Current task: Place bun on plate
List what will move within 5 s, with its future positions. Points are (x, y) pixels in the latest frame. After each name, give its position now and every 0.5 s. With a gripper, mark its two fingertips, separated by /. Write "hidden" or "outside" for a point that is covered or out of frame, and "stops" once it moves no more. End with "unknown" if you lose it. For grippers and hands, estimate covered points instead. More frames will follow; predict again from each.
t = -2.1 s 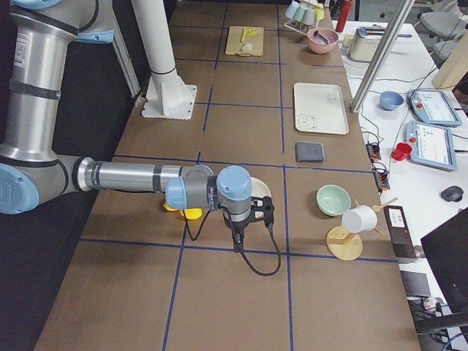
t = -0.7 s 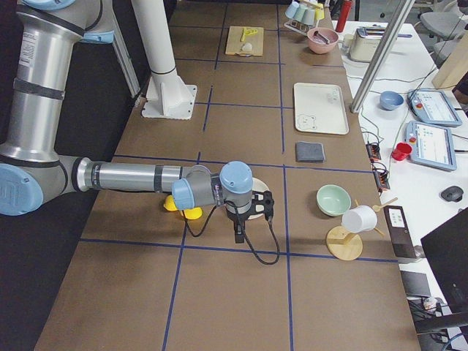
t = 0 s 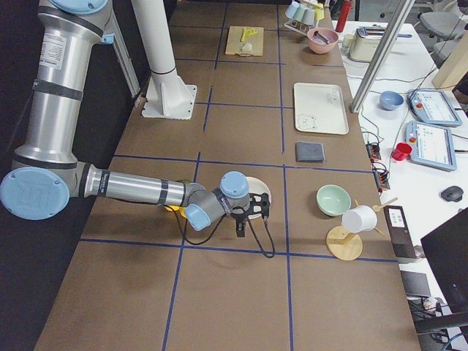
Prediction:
cream round plate: (248, 197) (248, 197) (248, 196) (248, 192) (252, 175) (261, 138) (264, 109) (258, 100) (254, 100) stops
robot's right gripper: (243, 211)/(243, 232) (244, 210)/(244, 229) (245, 212)/(245, 228) (246, 216)/(246, 218) (257, 196)/(257, 198) (269, 155)/(270, 156) (267, 122)/(267, 123) (258, 113)/(258, 114) (253, 111)/(253, 112) (254, 108)/(253, 115) (269, 107)/(268, 122)

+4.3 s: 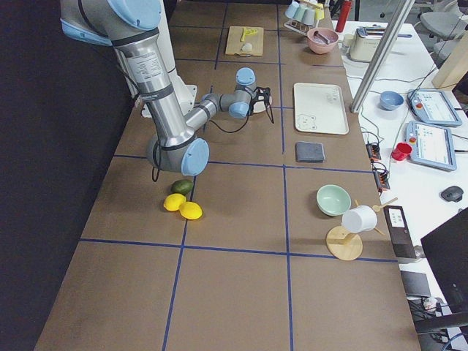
robot's left gripper: outside outside outside outside outside outside (264, 9)/(261, 15) (260, 26)/(258, 32) (254, 35)/(252, 42) (249, 41)/(247, 49) (247, 46)/(245, 51)
robot's right gripper: (252, 110)/(252, 113) (263, 106)/(261, 120) (281, 120)/(283, 135) (281, 164)/(288, 183) (254, 203)/(257, 226) (239, 217)/(241, 242) stops

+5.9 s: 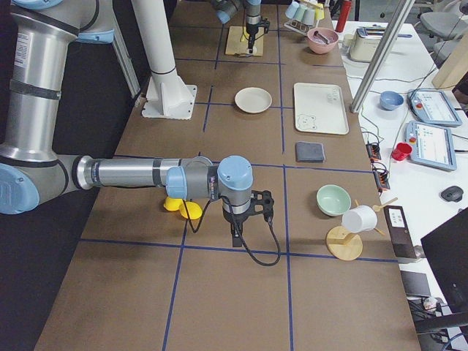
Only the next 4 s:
small white bun: (249, 50) (249, 66) (249, 83) (249, 99) stops
robot's left gripper: (250, 50)/(250, 53) (248, 68)/(248, 71) (247, 92)/(248, 95) (250, 99)/(250, 103) (251, 93)/(252, 103) (253, 66)/(252, 75) (262, 23)/(258, 31) outside/(259, 4) outside

